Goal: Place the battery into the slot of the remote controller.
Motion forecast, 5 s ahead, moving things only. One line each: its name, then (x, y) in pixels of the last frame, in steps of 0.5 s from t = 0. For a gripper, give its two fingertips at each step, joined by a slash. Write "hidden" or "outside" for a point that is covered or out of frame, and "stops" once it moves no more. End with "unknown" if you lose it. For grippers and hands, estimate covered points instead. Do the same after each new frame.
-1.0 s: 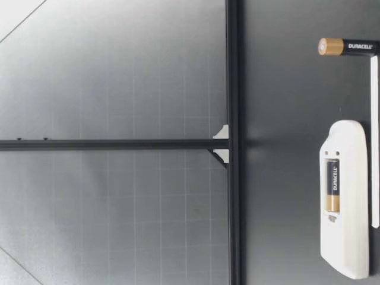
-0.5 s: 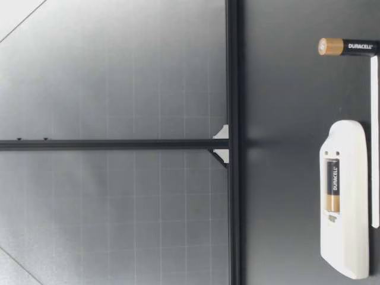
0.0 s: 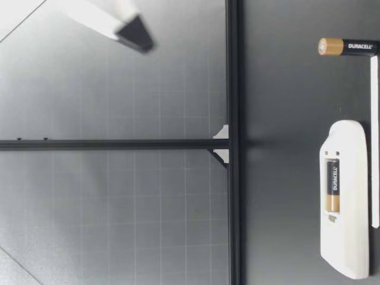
black and copper Duracell battery: (349, 47) (349, 47) (349, 47) (349, 47) (349, 47) (348, 47) (321, 76) (258, 147) (292, 160) (306, 165) (315, 164)
robot's left gripper: outside outside outside outside outside outside outside (198, 280)/(198, 280) (273, 270)/(273, 270) (302, 265)/(302, 265) (312, 271)/(312, 271)
robot's right gripper: (126, 43)/(126, 43) (224, 51)/(222, 53) (280, 49)/(261, 59) (311, 50)/(287, 59) (331, 51)/(305, 60) (328, 51)/(312, 57) (291, 72)/(283, 75) (235, 135)/(230, 135) (272, 152)/(266, 151) (287, 159)/(280, 157) (295, 158)/(288, 157)

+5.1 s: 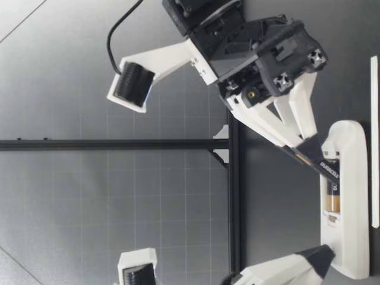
black and copper Duracell battery: (316, 164) (322, 171) (328, 178) (332, 180) (334, 180) (334, 180) (334, 180) (334, 181) (335, 182) stops
robot's left gripper: (313, 272)/(313, 272) (312, 272)/(312, 272) (312, 271)/(312, 272) (312, 271)/(312, 271) (312, 271)/(312, 271) (312, 271)/(312, 271) (311, 270)/(311, 270) (313, 268)/(313, 268) (313, 268)/(314, 268) (312, 266)/(312, 266) (281, 215)/(281, 215)
robot's right gripper: (297, 158)/(290, 156) (304, 167)/(297, 165) (312, 170)/(304, 169) (325, 179)/(300, 175) (286, 170)/(273, 161) (255, 150)/(268, 139) (279, 136)/(284, 132) (293, 151)/(295, 148) (303, 164)/(305, 162) (310, 159)/(312, 156) (246, 100)/(247, 98)

